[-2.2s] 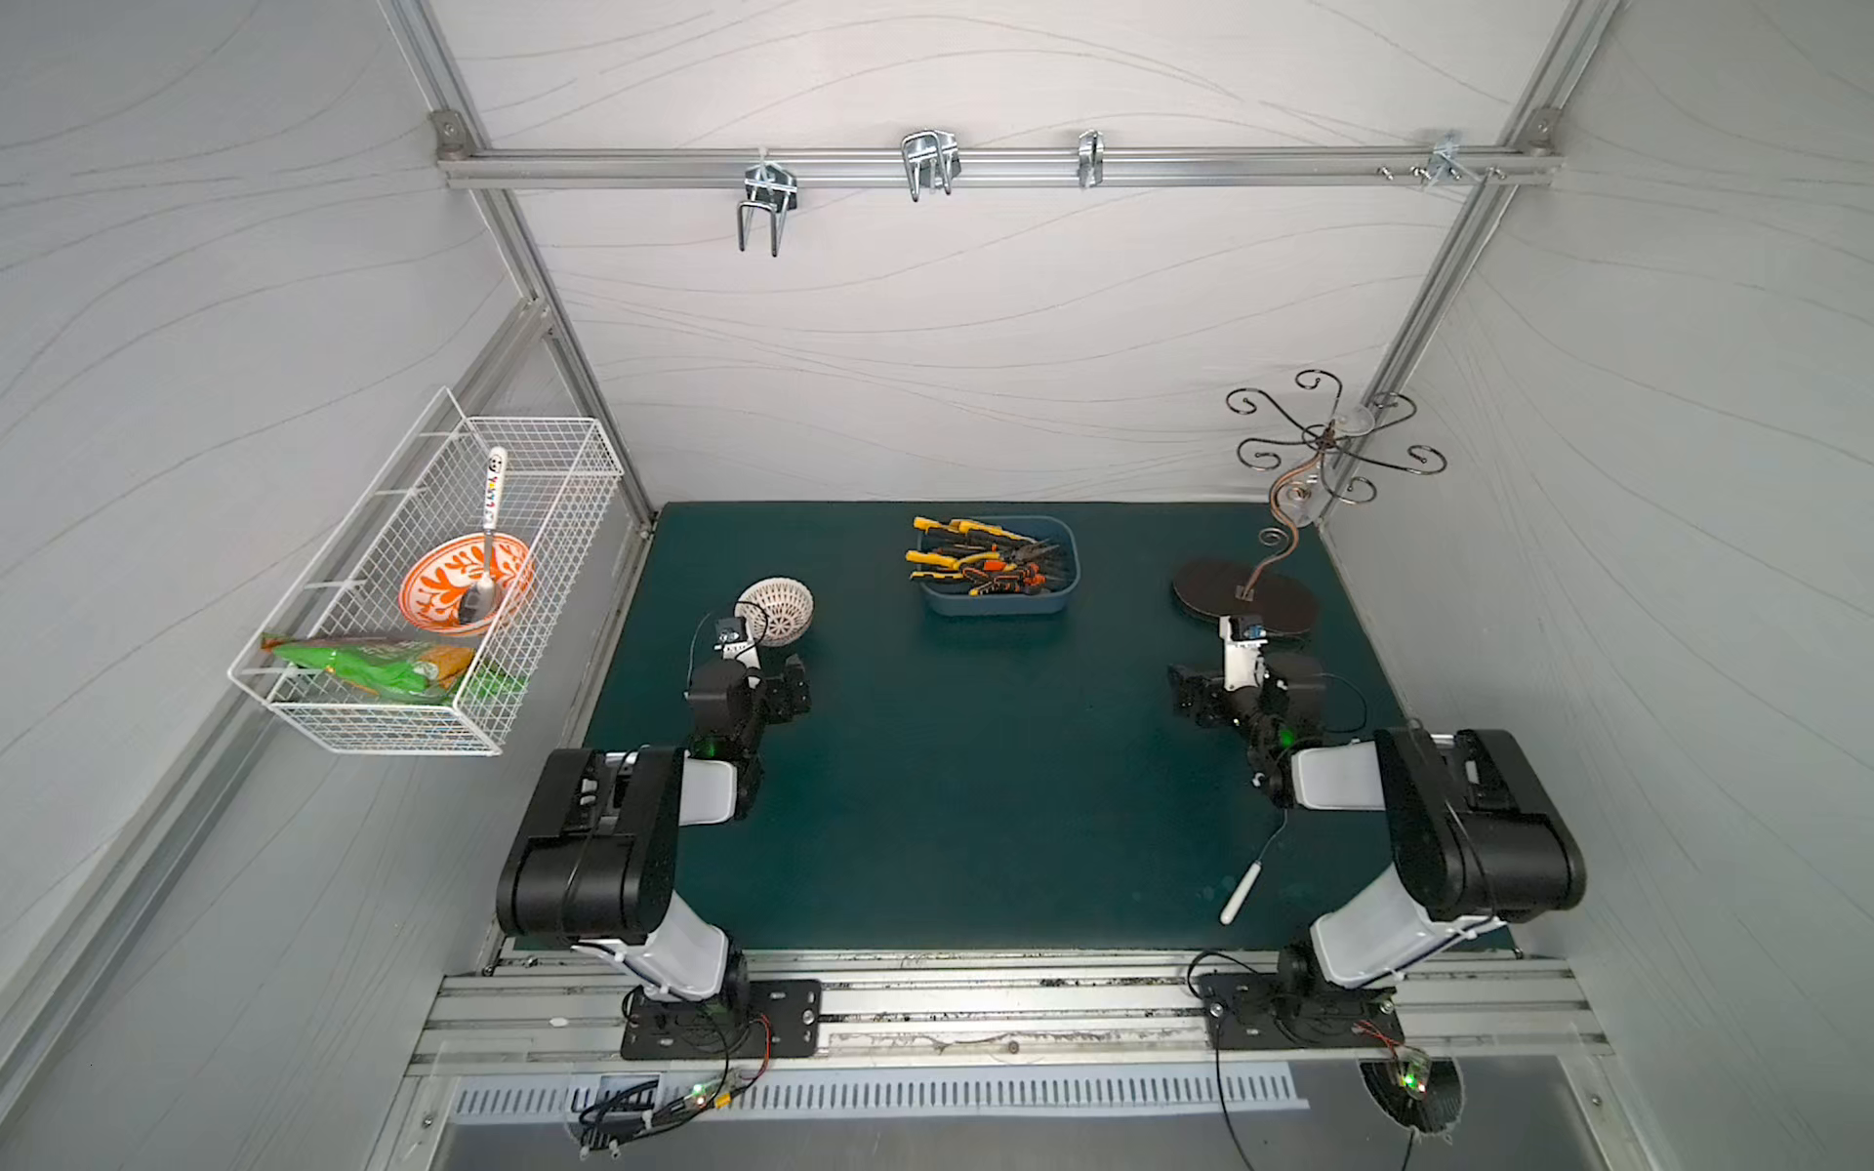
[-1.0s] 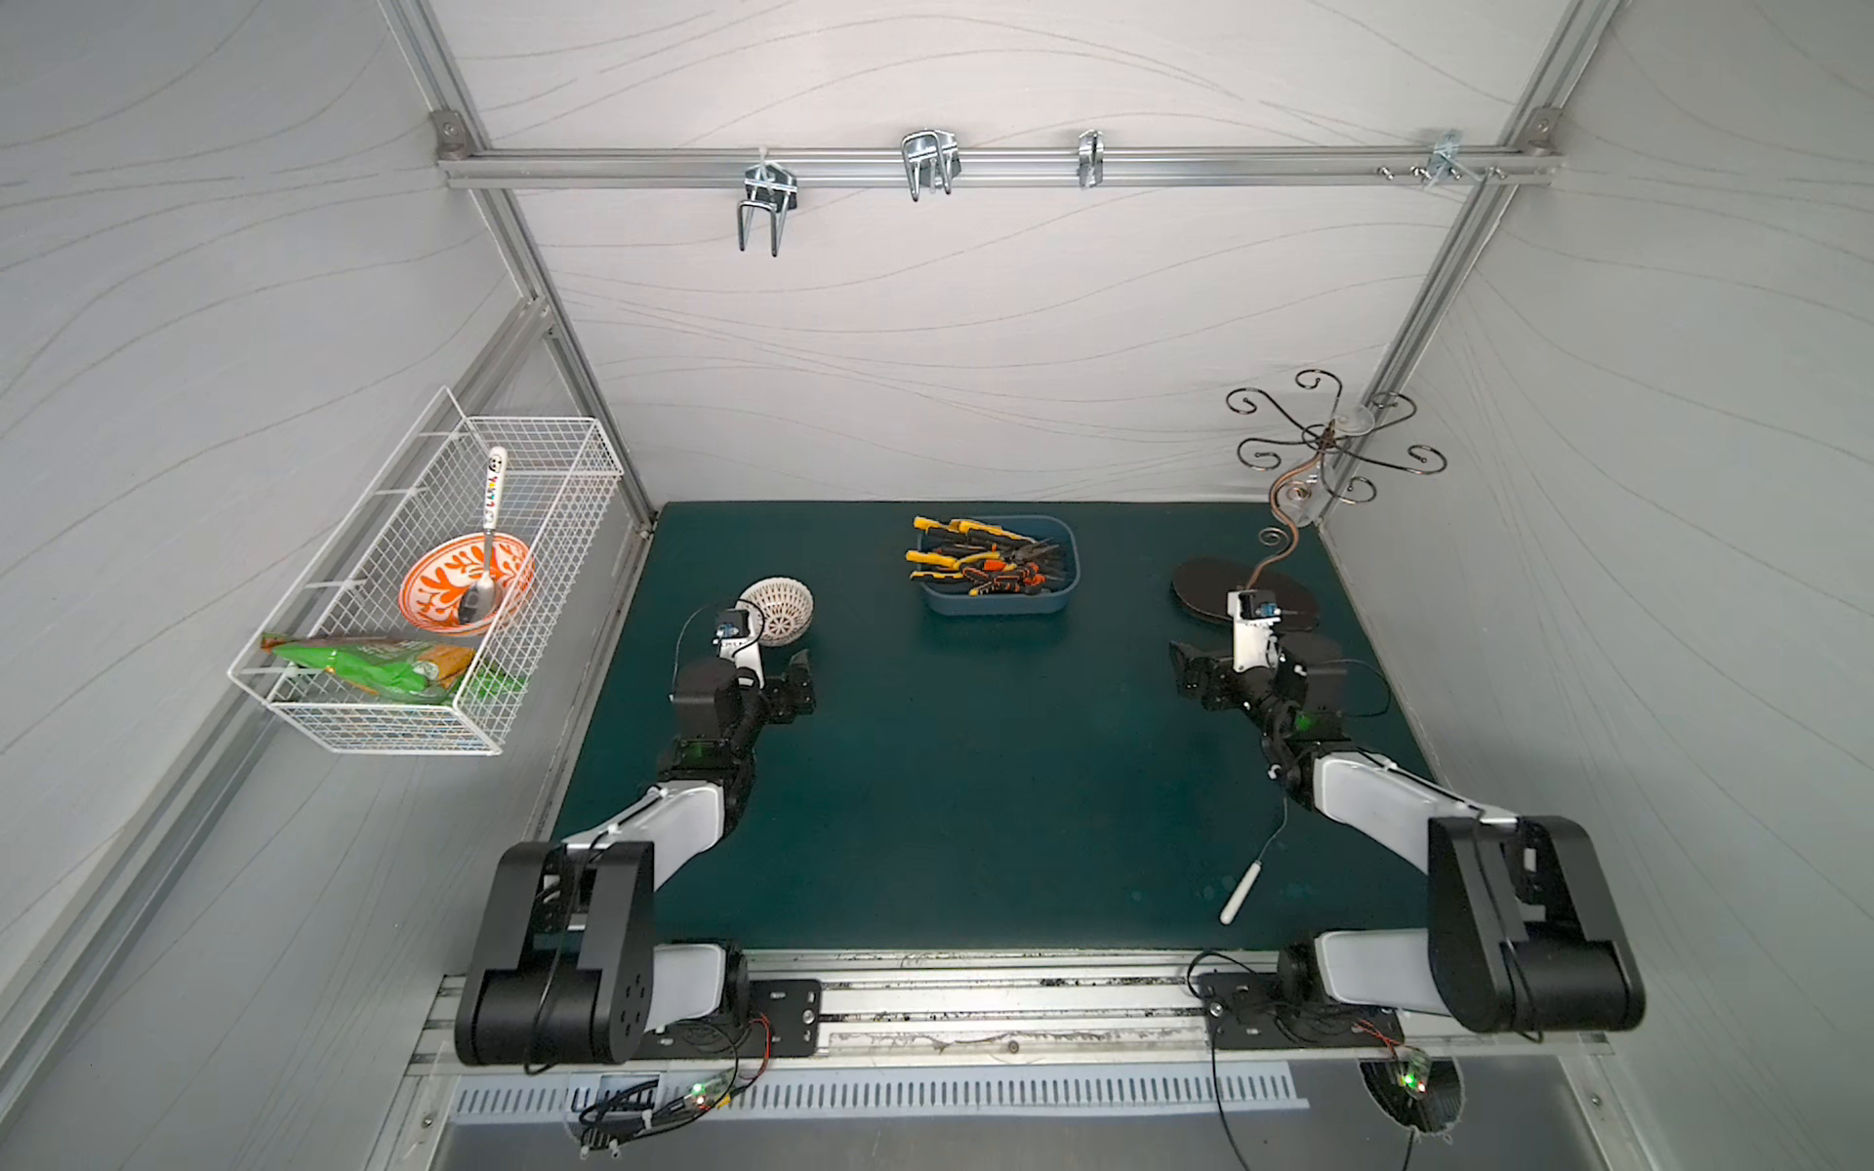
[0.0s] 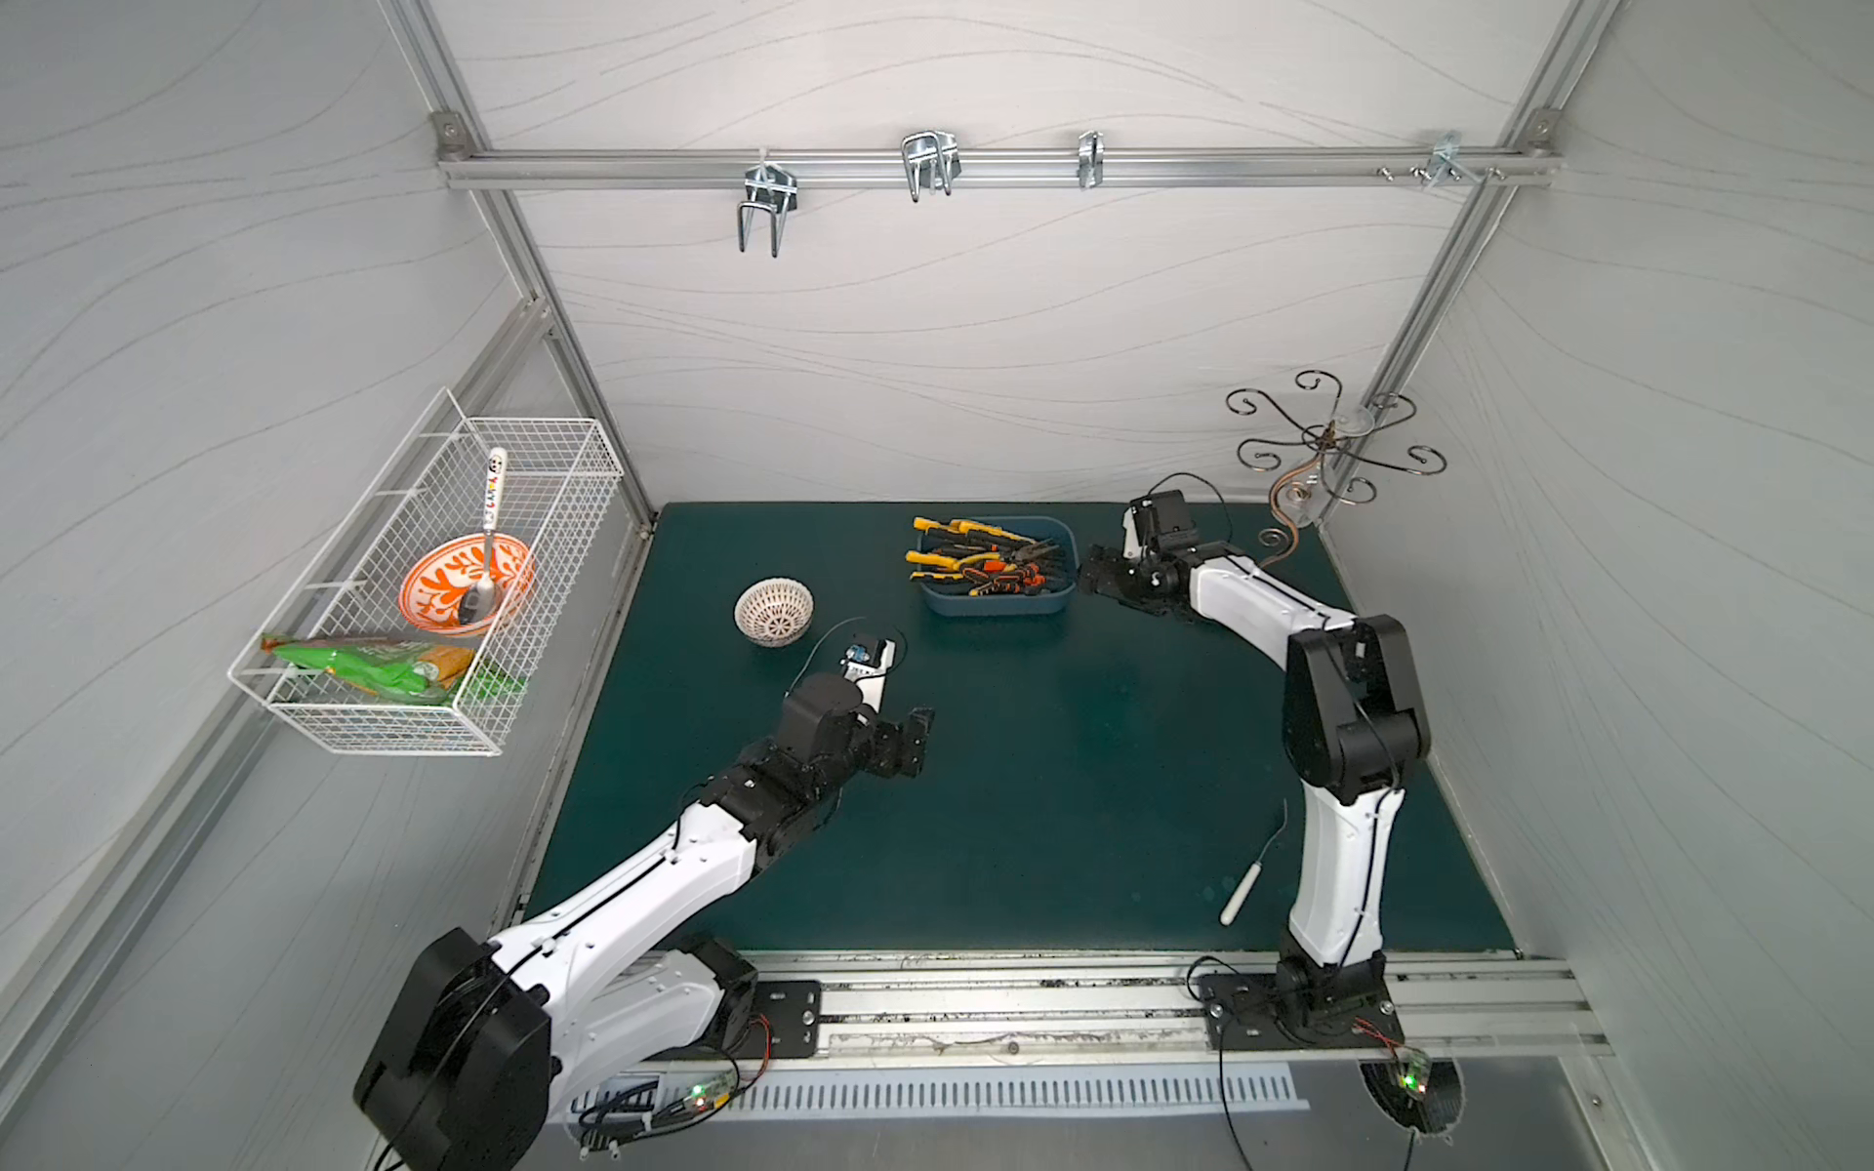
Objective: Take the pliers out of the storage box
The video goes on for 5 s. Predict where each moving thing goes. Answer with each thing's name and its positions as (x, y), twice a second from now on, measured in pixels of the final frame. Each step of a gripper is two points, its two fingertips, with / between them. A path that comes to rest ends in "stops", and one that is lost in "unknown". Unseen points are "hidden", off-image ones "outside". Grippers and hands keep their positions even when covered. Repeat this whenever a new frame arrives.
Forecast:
blue storage box: (998, 565) (998, 565) (1003, 580) (1006, 616) (1007, 626) (1007, 626) (1007, 626) (999, 629) stops
yellow long-nose pliers: (975, 533) (975, 533) (977, 548) (972, 588) (969, 600) (969, 600) (969, 600) (961, 608) stops
yellow combination pliers: (963, 559) (963, 559) (968, 581) (971, 621) (972, 632) stops
orange and black pliers: (1013, 565) (1013, 565) (1015, 580) (1018, 613) (1019, 624) (1019, 624) (1019, 624) (1011, 624) stops
left gripper: (931, 717)/(919, 770) (928, 711)/(917, 767) (919, 698)/(912, 754) (906, 683)/(900, 737) (905, 676)/(899, 729) (907, 674)/(899, 727) (905, 675)/(897, 728) (906, 672)/(900, 725) (916, 655)/(912, 707) stops
right gripper: (1081, 562)/(1086, 588) (1069, 562)/(1078, 580) (1072, 571)/(1081, 586) (1070, 591)/(1079, 606) (1086, 583)/(1092, 615) (1086, 599)/(1098, 633) (1082, 603)/(1098, 635) (1068, 596)/(1081, 620) (1063, 588)/(1069, 611) (1060, 598)/(1065, 629) (1035, 621)/(1045, 650)

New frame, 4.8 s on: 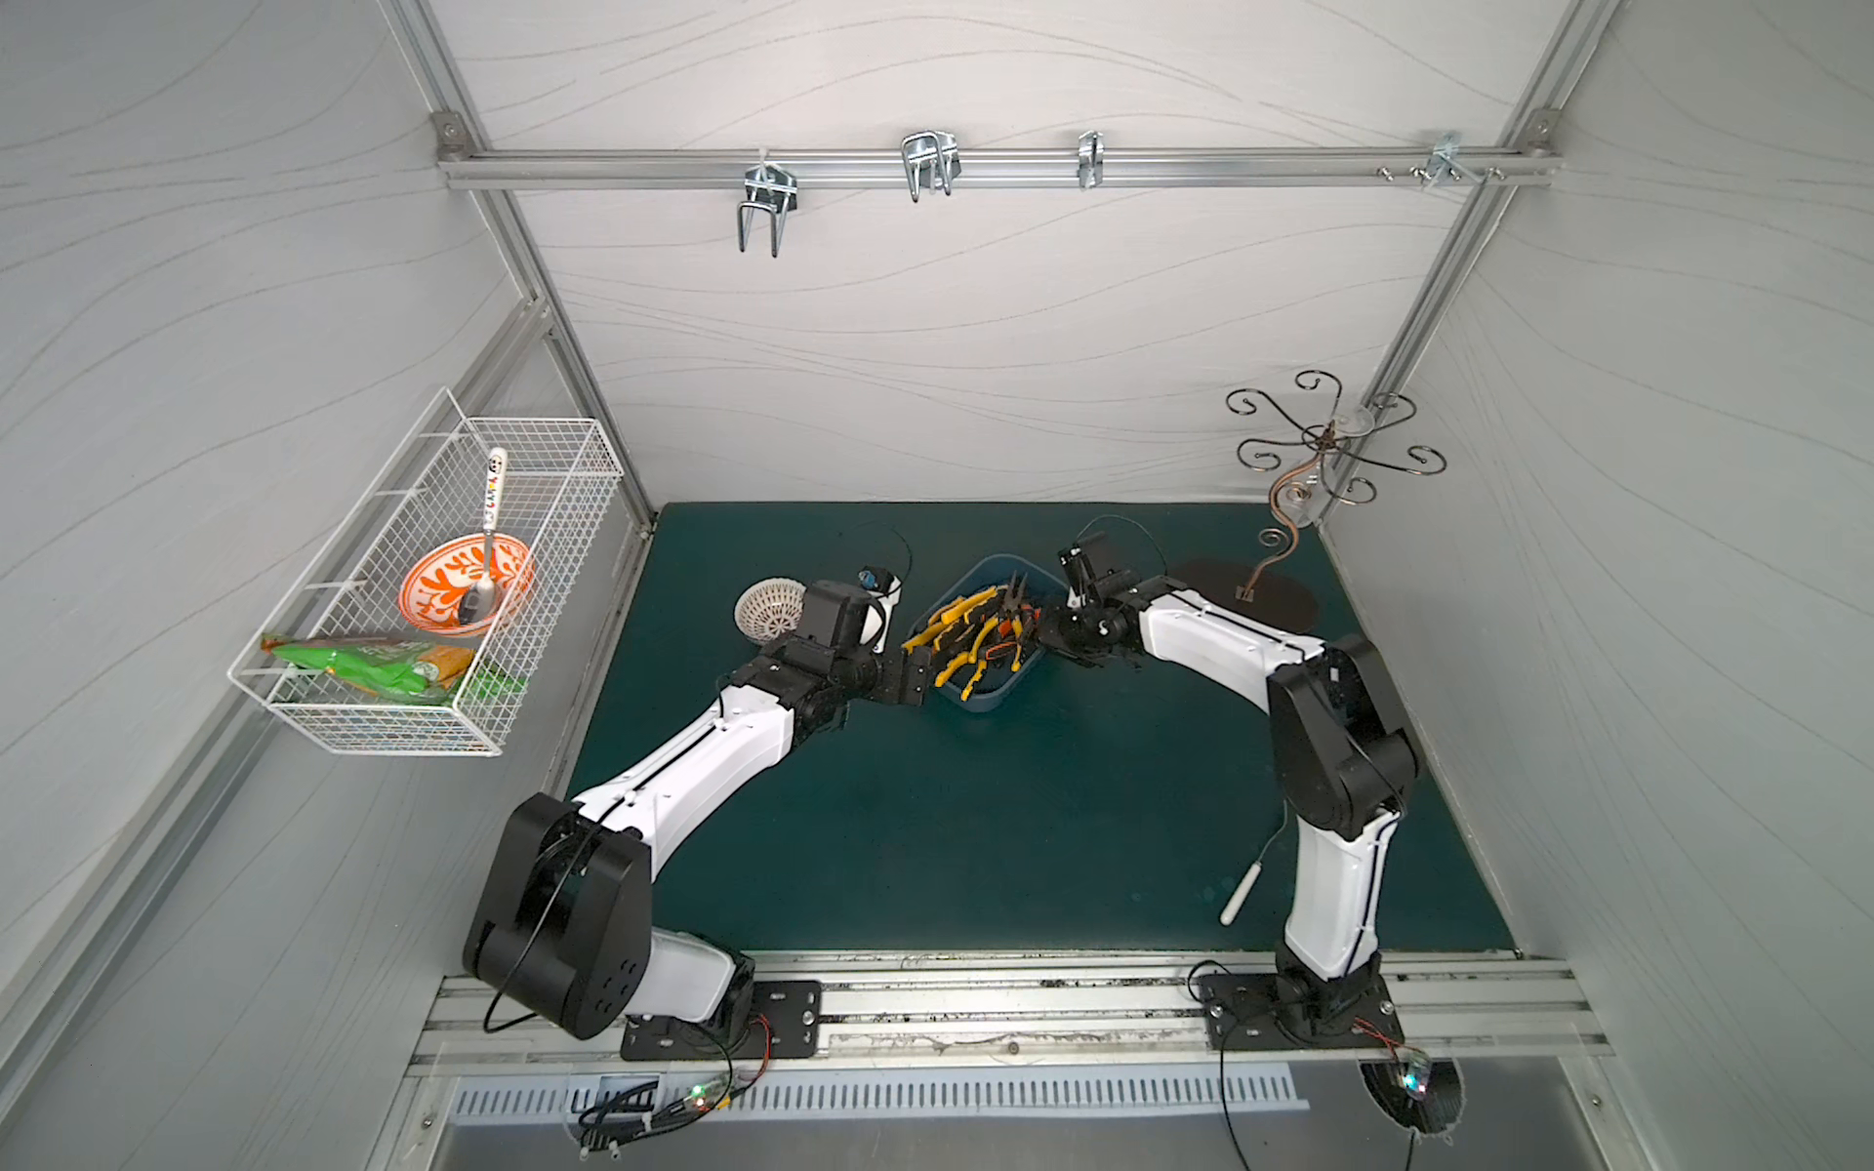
yellow long-nose pliers: (955, 615) (955, 624) (961, 632) (963, 632) (963, 632) (963, 633) (961, 634) (964, 626) (968, 626) (990, 603) (986, 583)
left gripper: (922, 653)/(919, 700) (925, 660)/(921, 710) (930, 658)/(925, 708) (936, 649)/(933, 701) (931, 645)/(926, 698) (922, 644)/(919, 697) (922, 647)/(916, 700) (919, 647)/(914, 700) (919, 647)/(914, 700) (926, 621)/(923, 667) (940, 591)/(942, 628)
right gripper: (1043, 621)/(1051, 650) (1031, 617)/(1043, 644) (1031, 603)/(1042, 629) (1033, 581)/(1040, 615) (1006, 594)/(1020, 627) (988, 600)/(1006, 629) (981, 599)/(998, 624) (984, 610)/(998, 627) (989, 614)/(998, 629) (1008, 608)/(1013, 622) (1004, 599)/(1007, 614)

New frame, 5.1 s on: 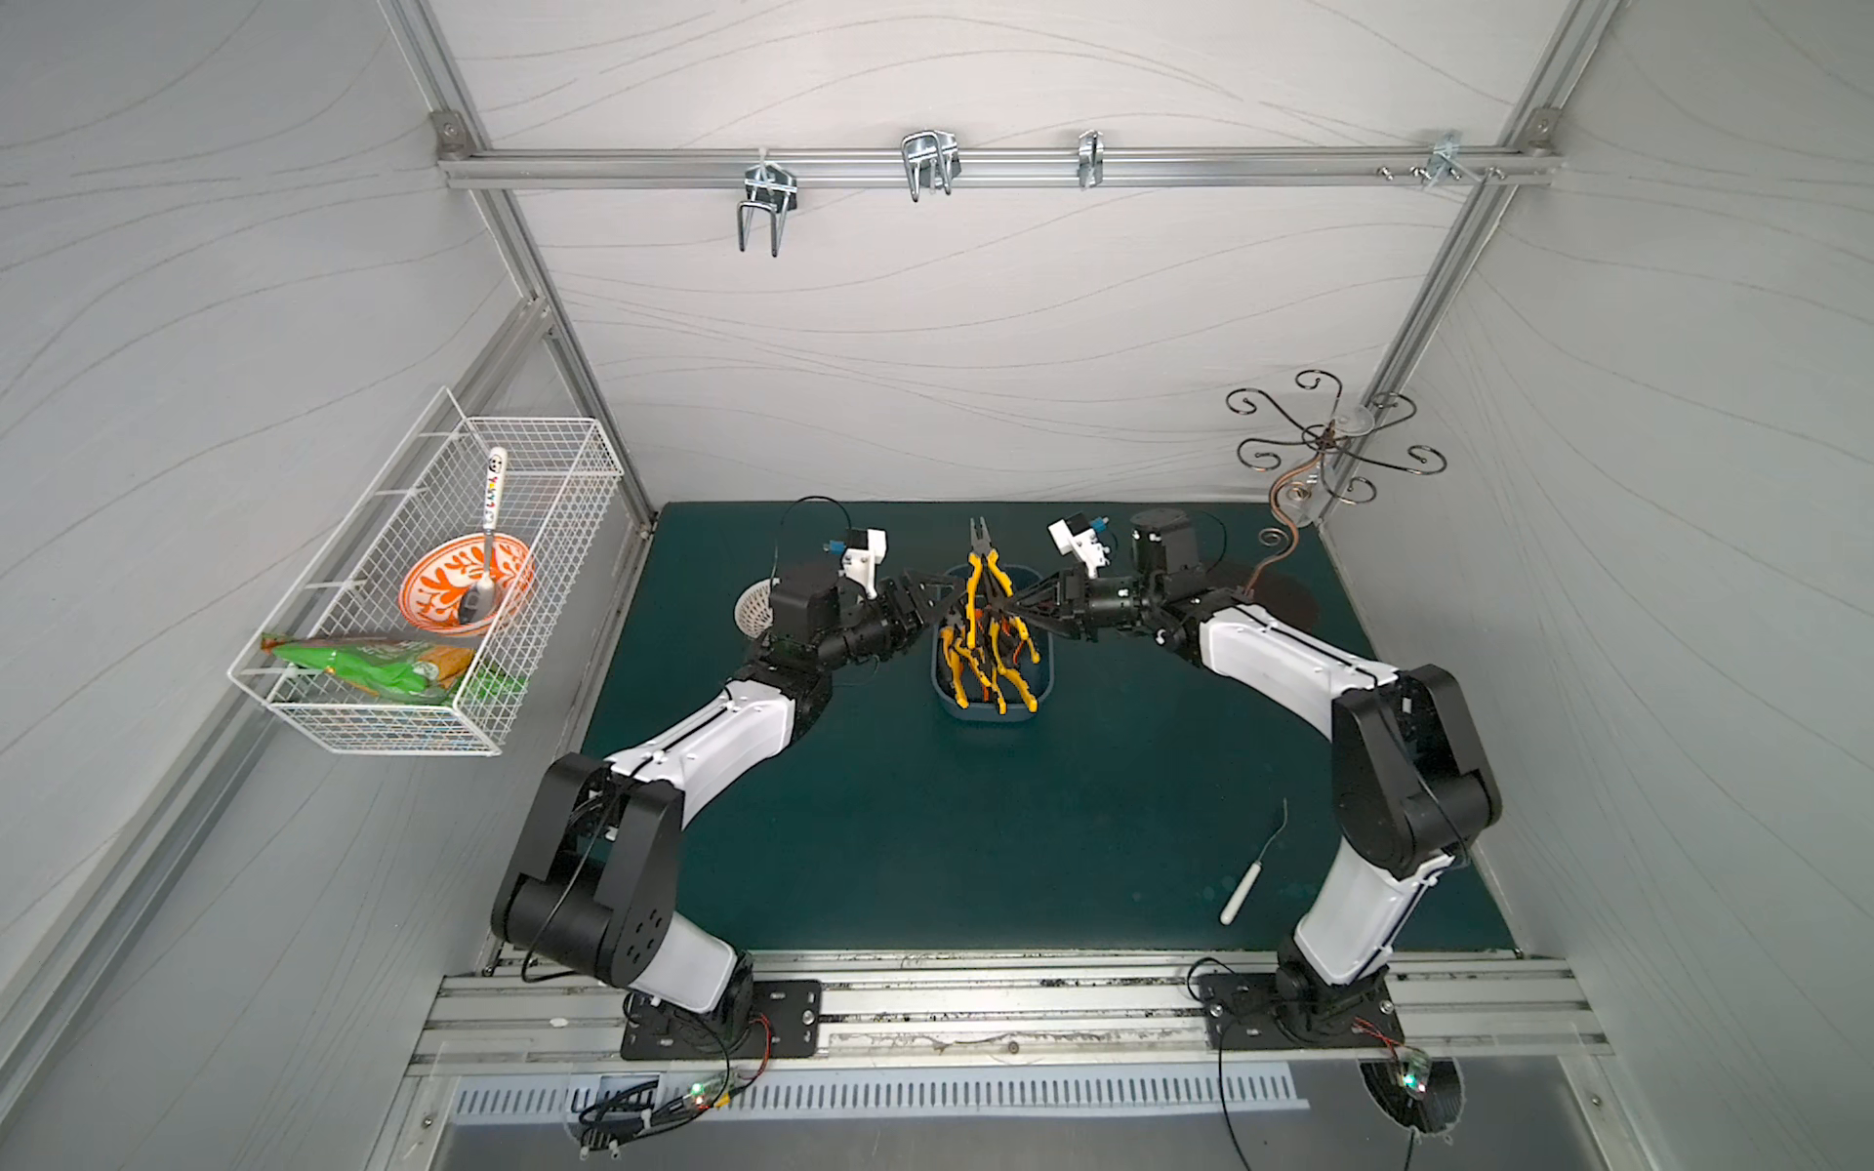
yellow long-nose pliers: (984, 580) (977, 573) (974, 579) (941, 612) (879, 680) (885, 700) stops
left gripper: (943, 585)/(946, 621) (972, 576)/(972, 603) (974, 573)/(974, 593) (941, 600)/(940, 617) (879, 656)/(876, 671) (886, 676)/(883, 690) (905, 665)/(898, 677) (907, 660)/(894, 679) (912, 643)/(893, 674) (928, 665)/(919, 711) (936, 690)/(929, 744)
right gripper: (1001, 597)/(1004, 612) (998, 593)/(1001, 608) (996, 597)/(1004, 620) (988, 625)/(1005, 659) (973, 692)/(1001, 730) (961, 729)/(999, 761) (966, 726)/(1004, 758) (989, 704)/(1024, 737) (1040, 637)/(1057, 674) (1028, 613)/(1038, 648) (1006, 625)/(1018, 656)

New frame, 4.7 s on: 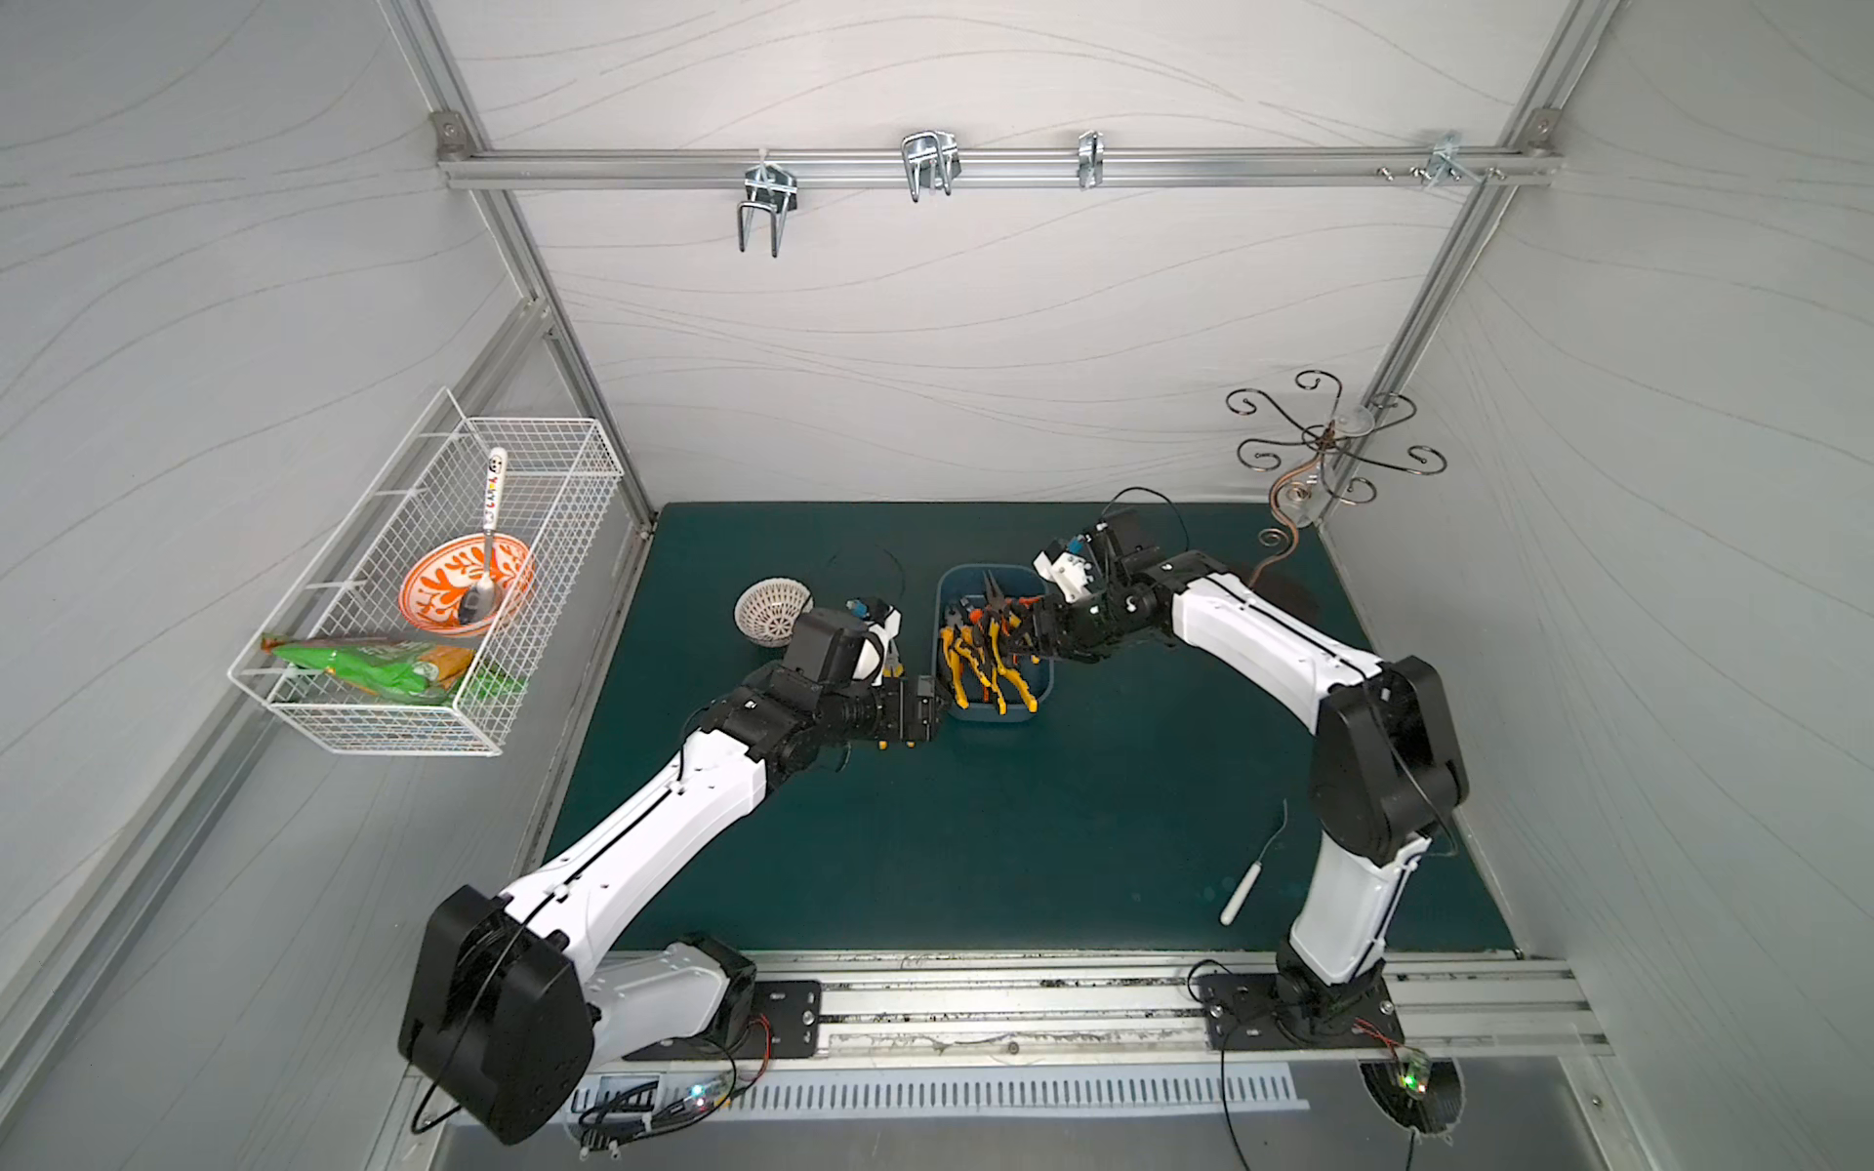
yellow combination pliers: (975, 656) (973, 655) (971, 654) (973, 655) (990, 663) (987, 644) (972, 606) (972, 582) (978, 574) (950, 589) (891, 620)
left gripper: (940, 682)/(934, 738) (933, 695)/(926, 748) (925, 707)/(917, 759) (922, 709)/(915, 759) (936, 669)/(936, 716) (941, 627)/(944, 670) (938, 583)/(940, 622) (951, 559)/(951, 596) (968, 563)/(968, 590) (944, 579)/(943, 597) (889, 603)/(887, 621)
right gripper: (1010, 618)/(1022, 650) (1003, 629)/(1016, 659) (996, 641)/(1009, 669) (994, 651)/(1007, 676) (1013, 658)/(1021, 676) (1020, 645)/(1026, 658) (1016, 618)/(1022, 630) (1013, 601)/(1019, 614) (1010, 597)/(1020, 616) (993, 620)/(1013, 645) (964, 661)/(995, 691)

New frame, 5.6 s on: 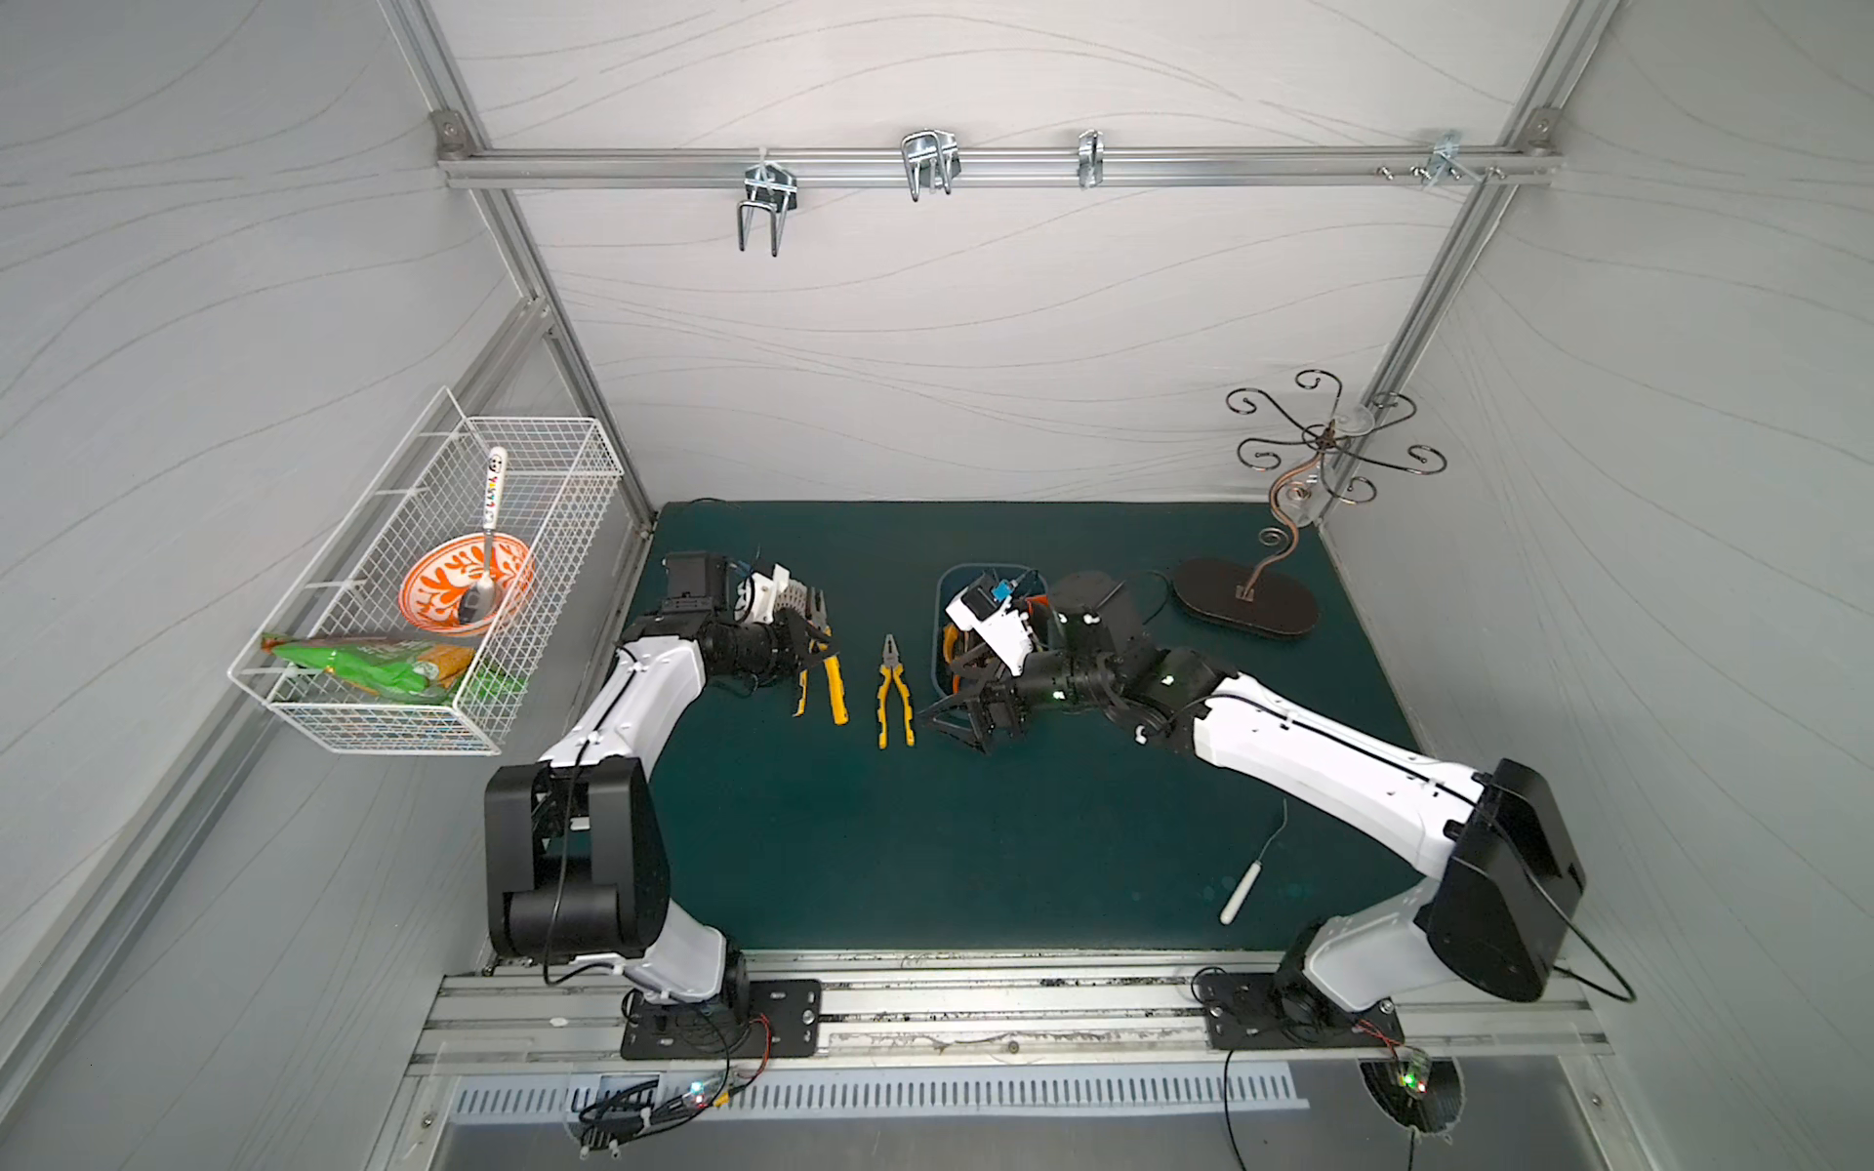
yellow combination pliers: (820, 659) (835, 681) (843, 697) (842, 700) (837, 703) (834, 706) hidden hidden hidden hidden hidden
left gripper: (823, 632)/(820, 650) (841, 656)/(835, 670) (852, 673)/(843, 685) (854, 673)/(840, 688) (853, 655)/(830, 684) (879, 646)/(865, 692) (930, 690)/(922, 746) (953, 711)/(944, 770) stops
right gripper: (928, 711)/(972, 747) (930, 713)/(974, 748) (931, 714)/(975, 749) (936, 716)/(980, 751) (965, 700)/(1005, 737) (1015, 646)/(1038, 685) (1024, 610)/(1039, 644) (1017, 593)/(1034, 624) (1012, 596)/(1034, 623) (1012, 604)/(1034, 629) (1022, 612)/(1037, 632)

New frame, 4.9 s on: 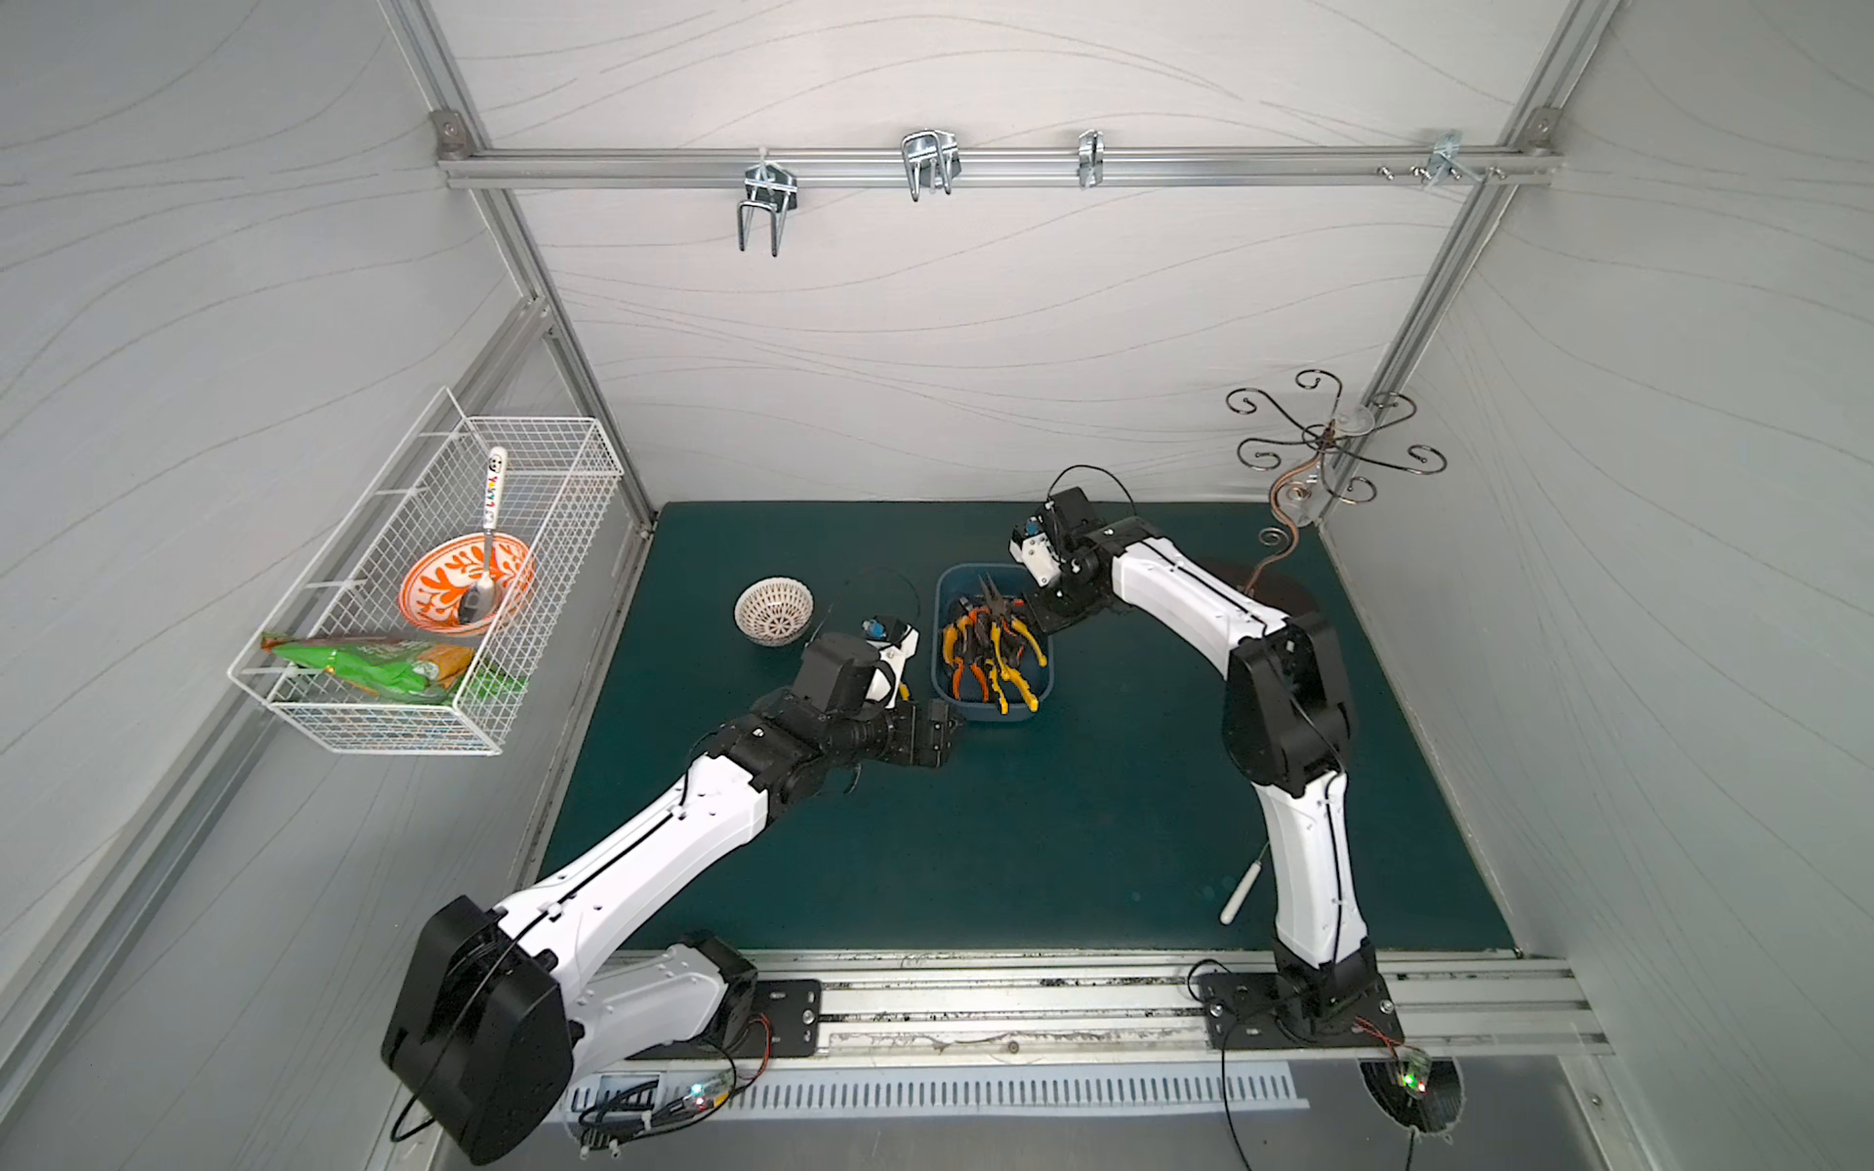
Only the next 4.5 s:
orange and black pliers: (998, 626) (1002, 621) (1004, 611) (1004, 597) (1004, 590) (1003, 592) (1000, 596) (983, 616) (926, 725) (887, 817)
left gripper: (960, 706)/(952, 764) (973, 680)/(966, 733) (976, 652)/(974, 698) (973, 583)/(979, 624) (986, 545)/(991, 583) (995, 553)/(997, 581) (994, 564)/(992, 583) (966, 592)/(966, 609) (921, 697)/(917, 712) (890, 785)/(884, 799)
right gripper: (1013, 609)/(1034, 632) (1026, 608)/(1038, 627) (1031, 601)/(1041, 618) (1037, 599)/(1046, 617) (1040, 600)/(1048, 618) (1036, 602)/(1048, 625) (1037, 605)/(1054, 638) (1050, 627)/(1068, 670) (1012, 703)/(1048, 742) (986, 759)/(1035, 794)

